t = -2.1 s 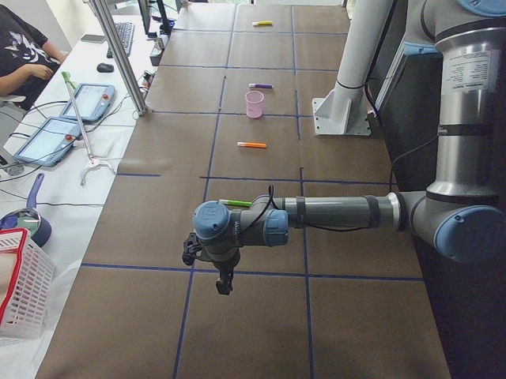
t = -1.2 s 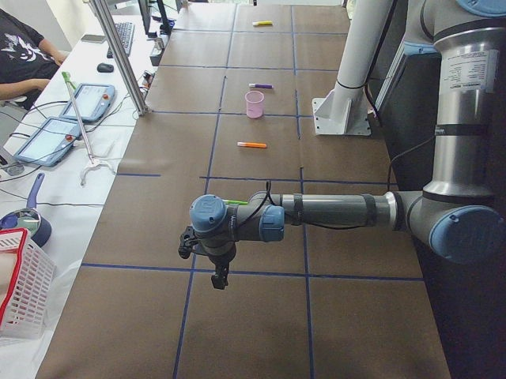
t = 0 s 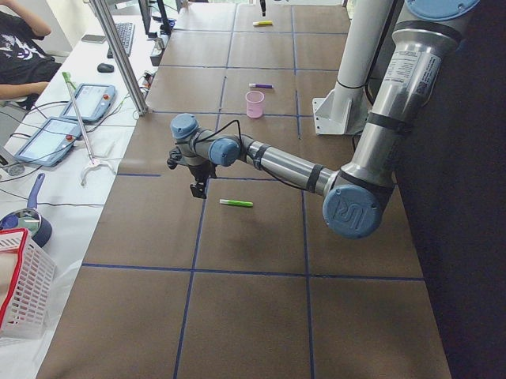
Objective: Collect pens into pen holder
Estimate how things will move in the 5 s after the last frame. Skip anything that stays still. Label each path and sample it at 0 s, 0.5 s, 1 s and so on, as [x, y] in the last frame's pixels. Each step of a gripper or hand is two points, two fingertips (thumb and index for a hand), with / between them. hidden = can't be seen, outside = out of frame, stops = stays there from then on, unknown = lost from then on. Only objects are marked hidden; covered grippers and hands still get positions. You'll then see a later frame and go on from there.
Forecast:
hand on the right: outside outside [2, 14]/[0, 7] [2, 14]/[0, 8] [2, 15]/[0, 8] [2, 15]/[0, 9] [2, 15]/[0, 9] [2, 15]/[0, 9] [2, 15]/[0, 9] [14, 30]/[11, 25] [26, 43]/[23, 38]
robot's left gripper: [205, 199]/[214, 181] [206, 186]/[216, 168] [210, 186]/[221, 170] [221, 202]/[229, 185] [224, 210]/[232, 193] [224, 211]/[231, 194] [224, 209]/[230, 192] [225, 209]/[231, 193] [227, 206]/[230, 197] [228, 203]/[230, 199] [228, 200]/[229, 197]

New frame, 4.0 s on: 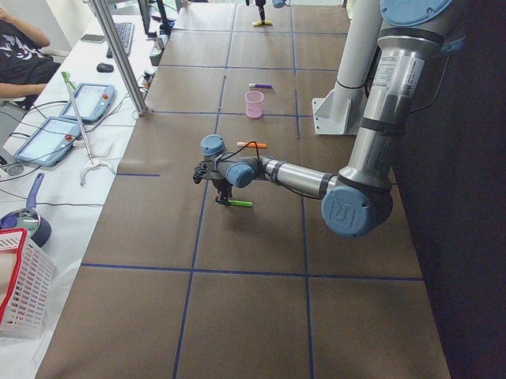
green pen: [236, 203] [236, 202] [234, 194] [227, 171] [219, 148] [222, 124] [234, 99] [243, 87] [247, 93] [251, 98] [253, 101]
hand on the right: [2, 15]/[0, 9] [13, 30]/[10, 24] [26, 43]/[23, 38] [40, 50]/[39, 47] [54, 57]/[56, 57] [62, 60]/[65, 62] outside outside outside outside outside
robot's left gripper: [227, 206]/[230, 197] [228, 203]/[230, 199] [228, 201]/[229, 197] [226, 194]/[227, 191] [215, 161]/[216, 159] [208, 114]/[211, 112] [223, 89]/[224, 87] [238, 80]/[240, 77] [242, 85]/[244, 82] [241, 94]/[243, 91] [241, 94]/[244, 90]

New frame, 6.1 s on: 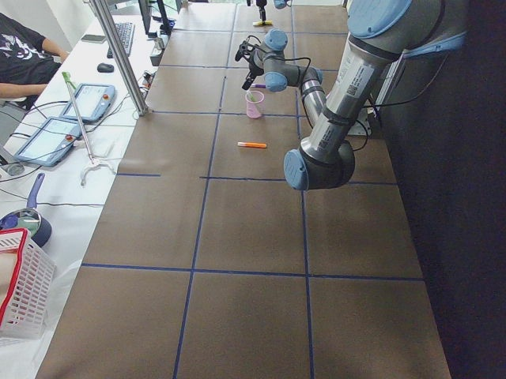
yellow pen: [263, 23] [263, 23] [263, 23] [261, 23] [254, 20] [242, 15] [235, 17] [234, 28] [232, 38] [234, 49] [237, 61]
robot's left gripper: [243, 89]/[252, 74] [242, 104]/[248, 89] [240, 116]/[246, 101] [240, 126]/[246, 112] [241, 142]/[248, 128] [243, 150]/[250, 137] [244, 151]/[250, 138] [248, 152]/[253, 138] [247, 150]/[252, 137] stops
robot's right gripper: [263, 27]/[261, 21] [263, 27]/[261, 22] [262, 27]/[261, 25] [261, 26]/[261, 25] [253, 23]/[253, 22] [239, 15]/[239, 14] [232, 21]/[232, 19] [228, 31]/[228, 30] [228, 38]/[228, 37] [233, 50]/[233, 49] [236, 58]/[235, 56]

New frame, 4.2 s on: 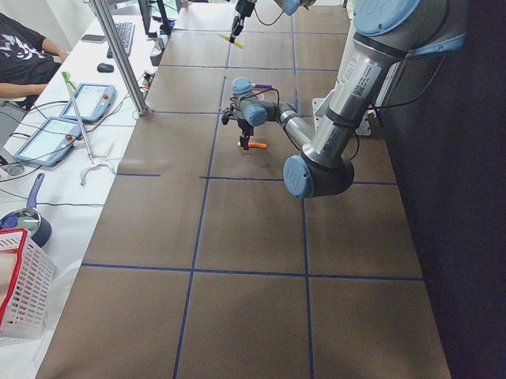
yellow pen: [232, 41] [235, 53] [239, 64] [241, 73] hidden hidden hidden hidden hidden hidden hidden
robot's right gripper: [230, 43]/[230, 42] [234, 53]/[234, 52] [238, 61]/[237, 60] [238, 79]/[238, 78] [242, 90]/[241, 88] [248, 94]/[248, 93] [250, 96]/[248, 93] [250, 93]/[247, 86] [244, 76]/[241, 68] [238, 63]/[237, 54] [238, 58]/[236, 49]

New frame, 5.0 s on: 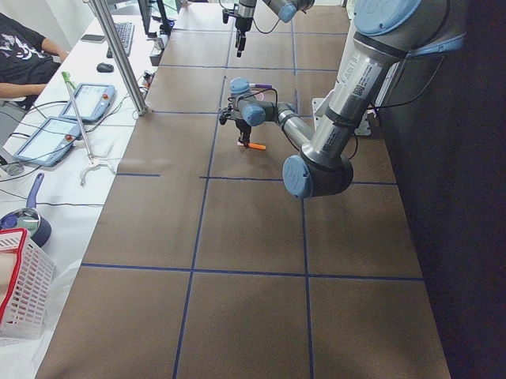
orange pen: [251, 145] [246, 140] [242, 134] [235, 116] [235, 102] [235, 87] [235, 75] [238, 83] [241, 91] [245, 96] [250, 99]
robot's left gripper: [247, 148]/[248, 144] [246, 147]/[247, 145] [237, 136]/[238, 134] [225, 113]/[227, 111] [218, 89]/[220, 86] [227, 74]/[228, 71] [231, 75]/[232, 71] [231, 82]/[232, 79] [235, 90]/[236, 87] [243, 94]/[244, 91] [246, 95]/[247, 91]
robot's right gripper: [238, 58]/[236, 49] [237, 56]/[235, 48] [238, 58]/[237, 49] [244, 68]/[244, 57] [251, 76]/[251, 65] [253, 81]/[252, 70] [254, 87]/[253, 77] stops

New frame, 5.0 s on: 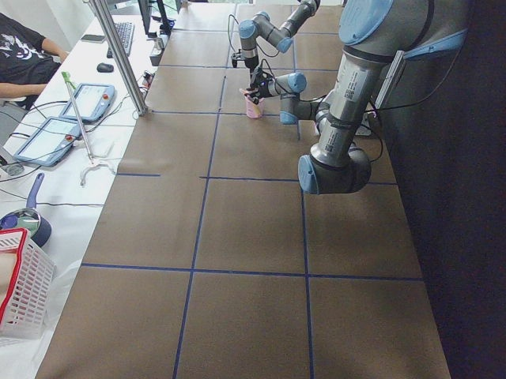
purple pen: hidden hidden hidden [261, 86] [261, 86] [260, 86] [259, 86] [252, 81] [245, 76] [239, 74] [237, 74]
robot's left gripper: [246, 96]/[247, 91] [246, 99]/[251, 83] [243, 97]/[249, 80] [224, 109]/[229, 92] [207, 121]/[211, 102] [198, 128]/[202, 108] [189, 138]/[194, 117] [174, 195]/[182, 172] [178, 261]/[190, 235] [194, 296]/[206, 268] [198, 303]/[209, 274]
robot's right gripper: [255, 89]/[254, 79] [255, 89]/[254, 79] [255, 89]/[255, 79] [256, 90]/[256, 80] [256, 90]/[257, 83] [257, 89]/[257, 86] [256, 89]/[256, 87] [249, 85]/[249, 84] [241, 79]/[242, 77] [235, 75]/[235, 73] [232, 74]/[232, 72]

